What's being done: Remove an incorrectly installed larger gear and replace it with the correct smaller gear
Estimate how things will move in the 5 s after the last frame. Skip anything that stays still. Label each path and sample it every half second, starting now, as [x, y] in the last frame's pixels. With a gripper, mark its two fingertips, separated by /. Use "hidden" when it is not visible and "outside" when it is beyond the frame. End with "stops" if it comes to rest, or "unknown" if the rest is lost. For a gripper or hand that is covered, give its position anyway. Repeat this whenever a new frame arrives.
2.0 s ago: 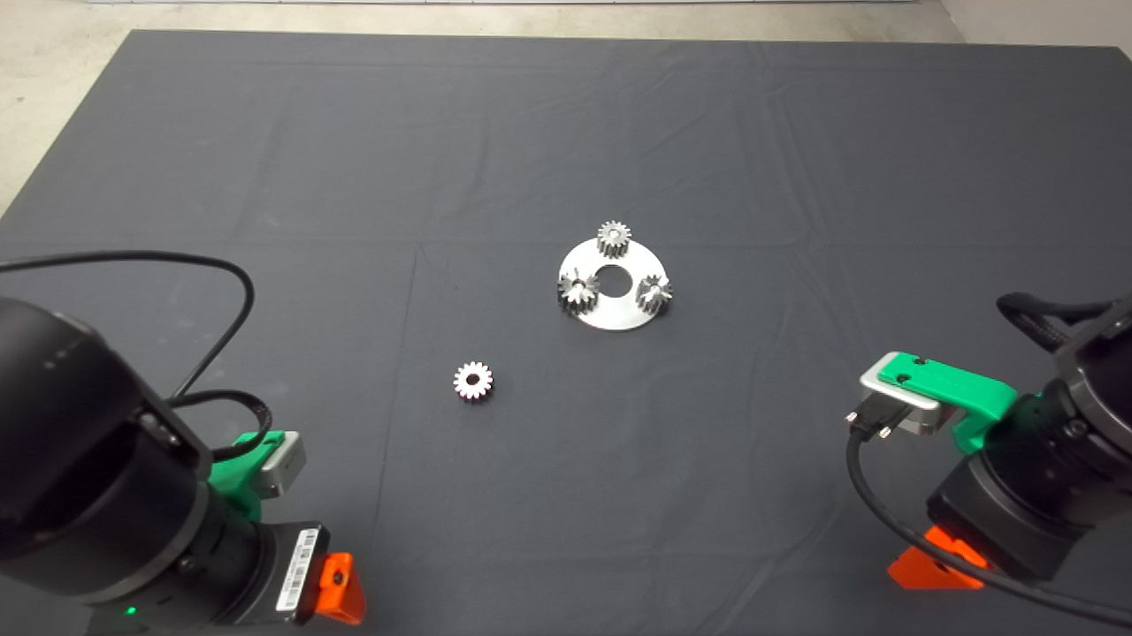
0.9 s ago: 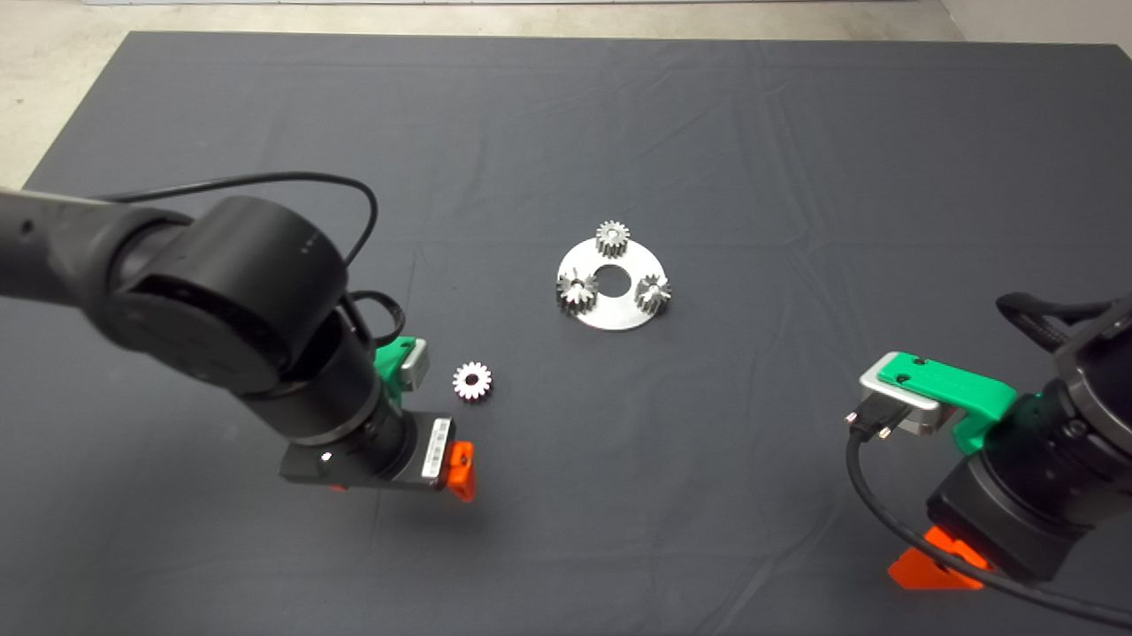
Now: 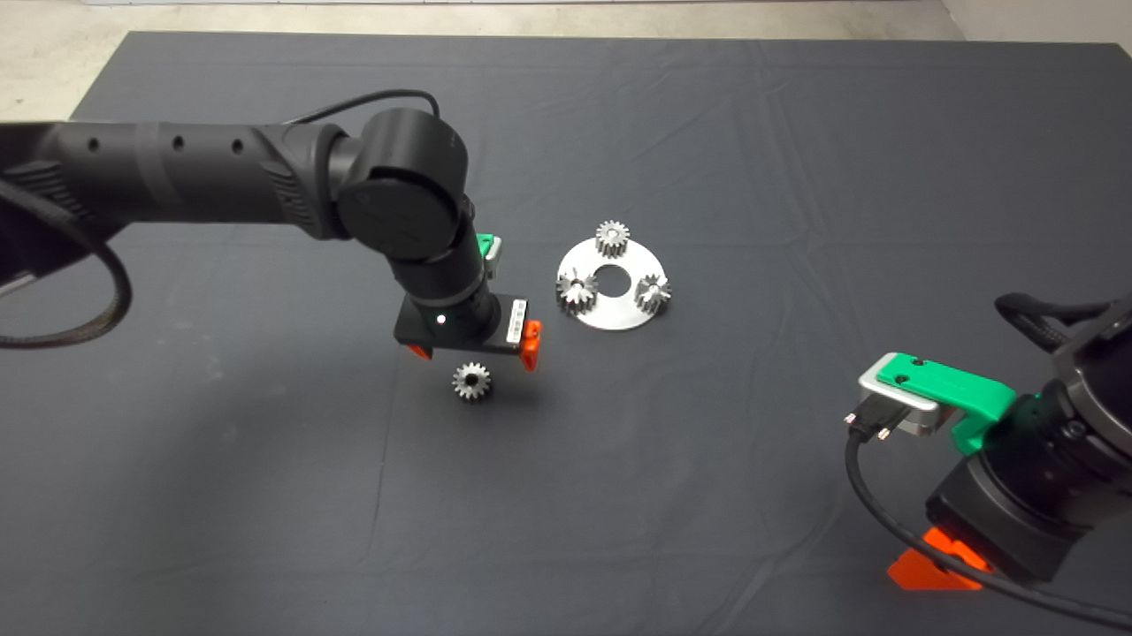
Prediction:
left gripper: [428, 360]/[532, 369] [477, 328]/[574, 339] [524, 320]/[621, 336] [525, 295]/[619, 308] [522, 285]/[615, 296] [528, 279]/[619, 286] [530, 272]/[621, 279] [530, 265]/[621, 273] [532, 269]/[621, 276] stops
right gripper: [888, 572]/[904, 588] [877, 585]/[893, 603] [872, 588]/[888, 606] [884, 581]/[900, 597] [888, 583]/[904, 600] [889, 583]/[905, 601] [889, 589]/[905, 606] [888, 596]/[904, 613] [888, 600]/[904, 616] [876, 576]/[891, 592] [849, 522]/[862, 538]

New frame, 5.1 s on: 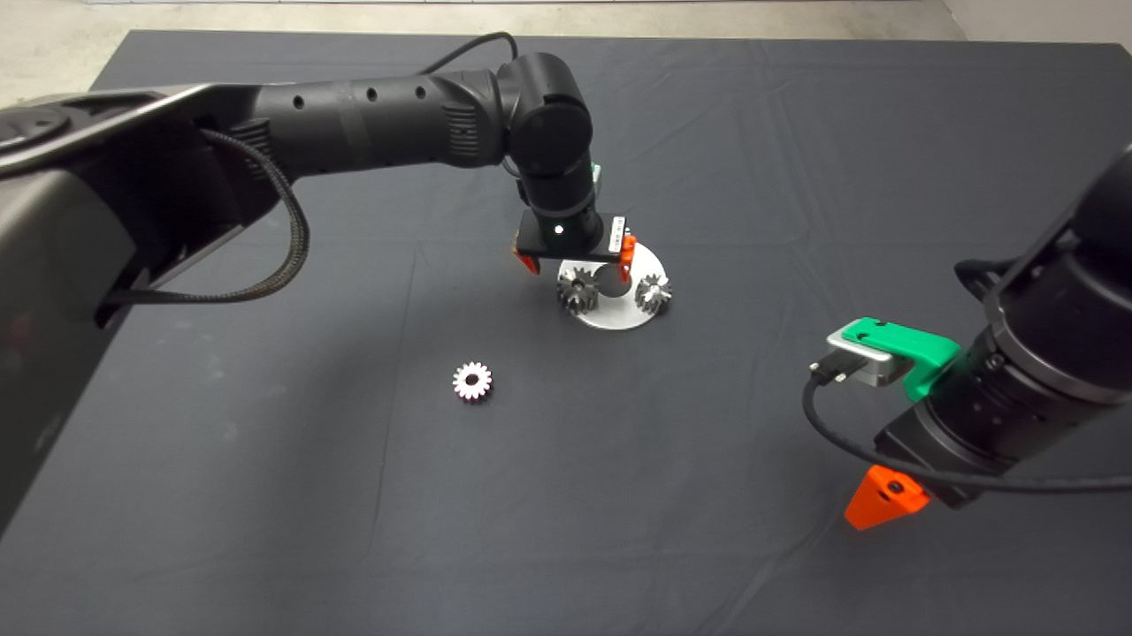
left gripper: [536, 274]/[626, 283] [536, 287]/[625, 297] [536, 291]/[624, 300] [535, 290]/[622, 299] [529, 297]/[614, 311] [530, 295]/[614, 309] [531, 293]/[613, 307] [537, 295]/[609, 307] [540, 295]/[607, 306] stops
right gripper: [845, 514]/[858, 530] [838, 498]/[852, 512] stops

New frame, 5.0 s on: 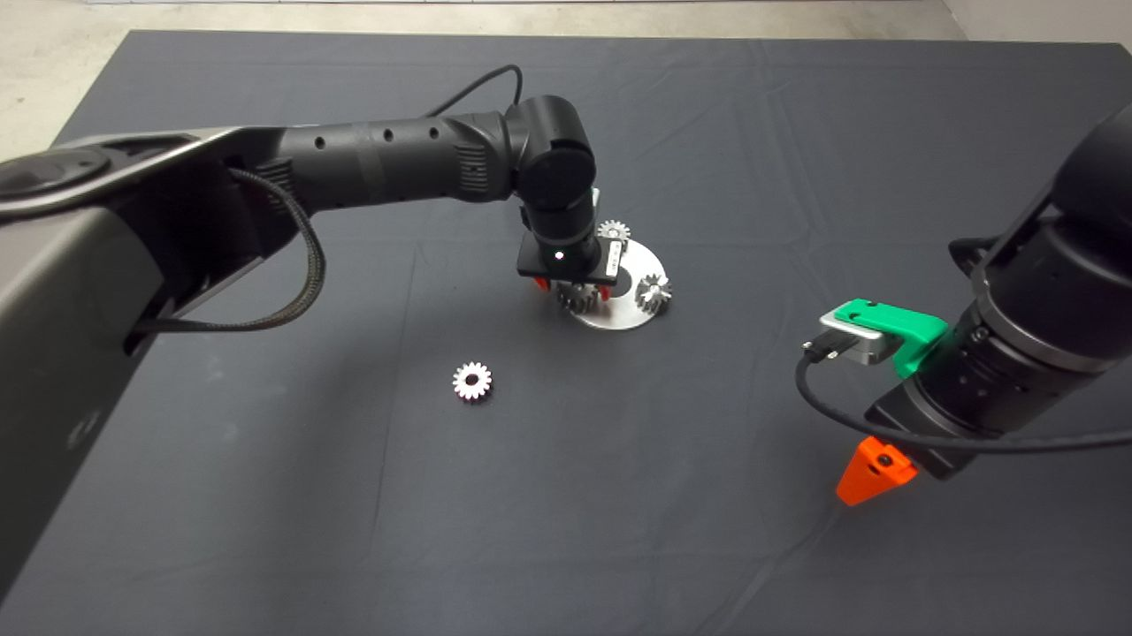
larger silver gear: [578, 293] [578, 293] [578, 293] [578, 293] [578, 293] [576, 284] [573, 263] [553, 254] [481, 260] [465, 266] [467, 299]
left gripper: [547, 293]/[603, 302] [551, 293]/[601, 300] [553, 293]/[600, 300] [554, 293]/[600, 300] [554, 293]/[600, 300] [552, 284]/[598, 289] [550, 260]/[596, 266] [530, 252]/[576, 258] [458, 259]/[507, 265] [442, 266]/[492, 267] [444, 299]/[493, 300]

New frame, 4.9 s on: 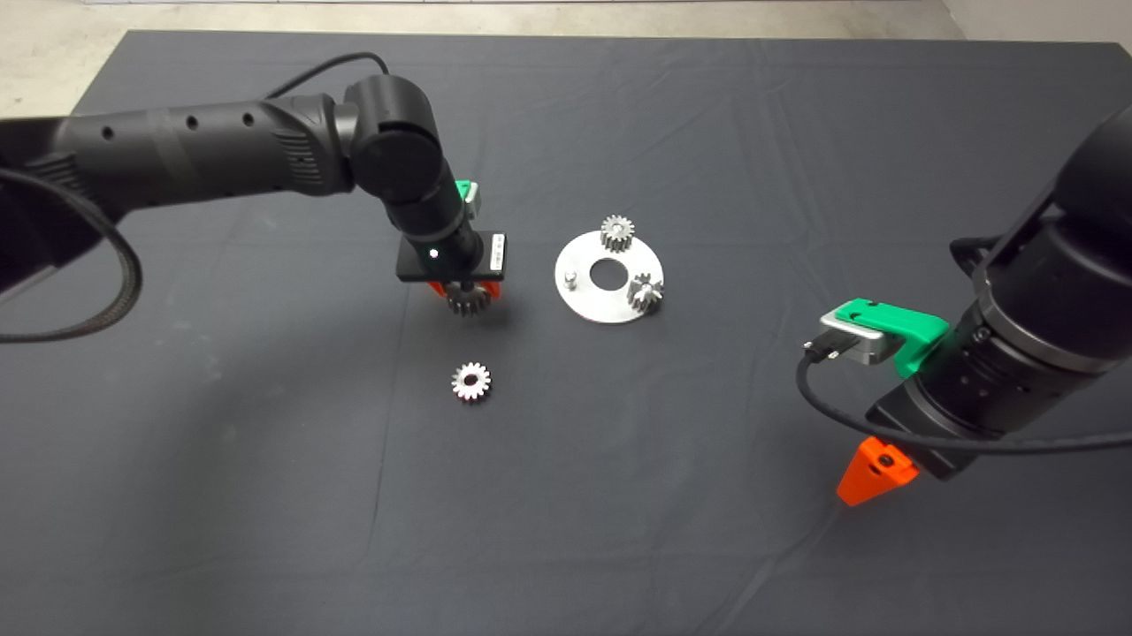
left gripper: [444, 297]/[493, 299] [442, 312]/[492, 312] [444, 311]/[496, 312] [444, 309]/[500, 311] [429, 330]/[499, 333] [408, 343]/[490, 343] [389, 365]/[482, 361] [392, 389]/[492, 386] [403, 403]/[504, 401] [411, 394]/[513, 396] [414, 378]/[511, 382]

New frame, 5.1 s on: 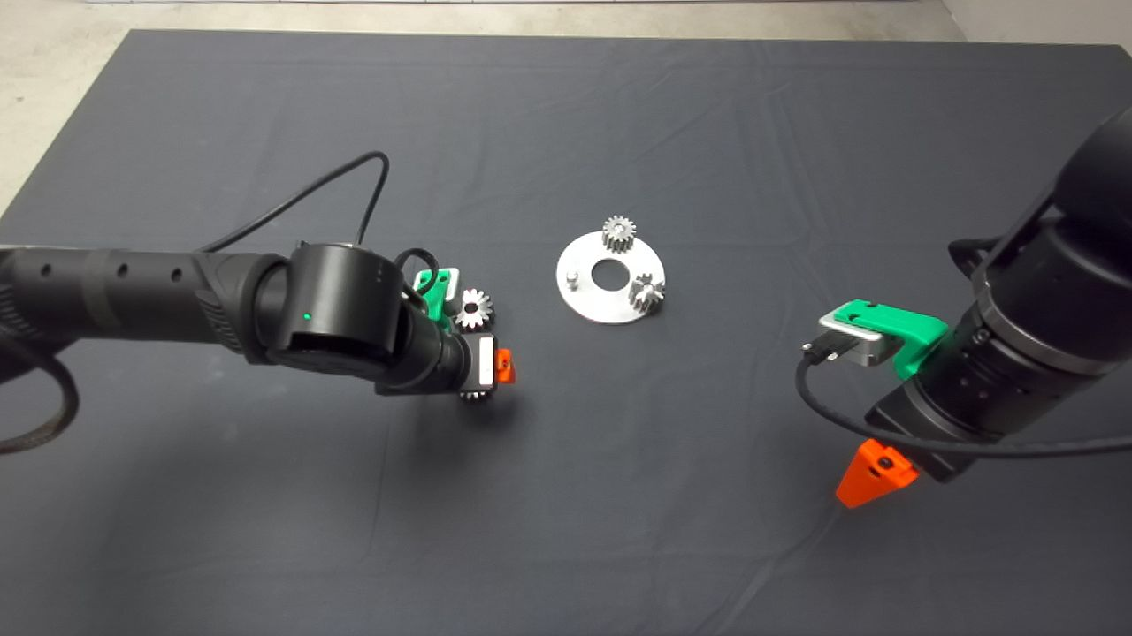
left gripper: [414, 376]/[511, 380] [416, 390]/[509, 392] [421, 387]/[509, 389] [434, 388]/[519, 391] [444, 389]/[520, 392] [448, 388]/[509, 391] stops

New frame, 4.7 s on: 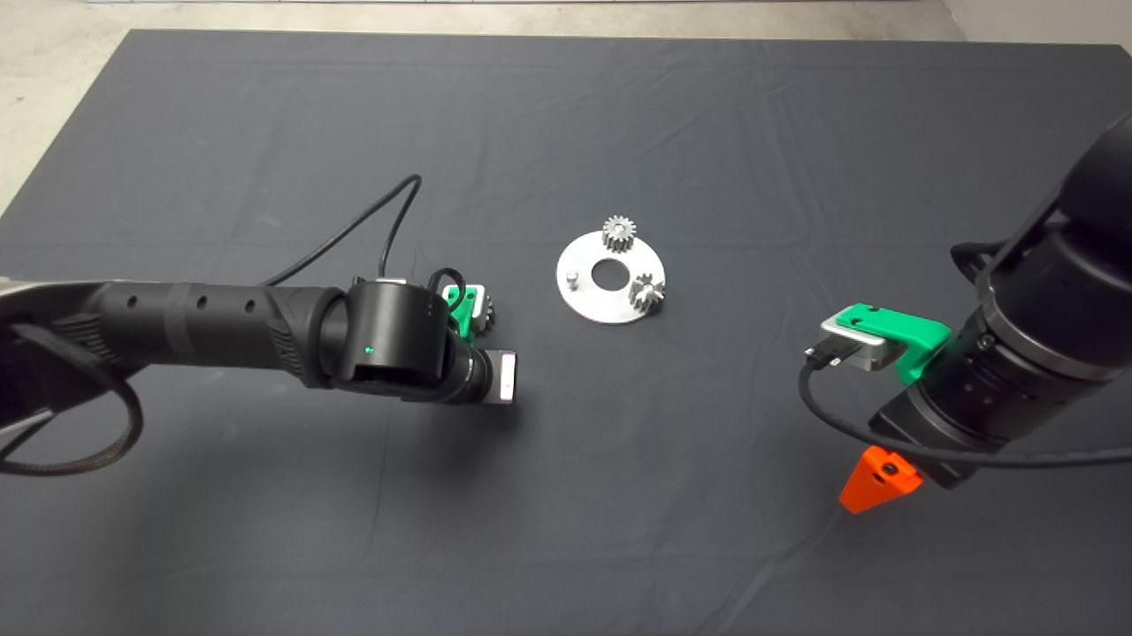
smaller silver gear: hidden hidden hidden [576, 264] [568, 251] [557, 243] [549, 247] [555, 251] [562, 256] stops
left gripper: [453, 385]/[497, 389] [453, 385]/[497, 389] [507, 320]/[551, 324] [555, 261]/[599, 264] [547, 252]/[591, 254] [536, 246]/[580, 248] [528, 249]/[572, 250] [533, 253]/[578, 254] [541, 258]/[585, 257] stops
right gripper: [838, 498]/[853, 514] [838, 498]/[853, 514] [838, 499]/[853, 514] [838, 500]/[853, 514] [838, 500]/[853, 514] [846, 493]/[860, 507] [883, 457]/[895, 473] [888, 448]/[901, 463] [889, 442]/[902, 457] stops

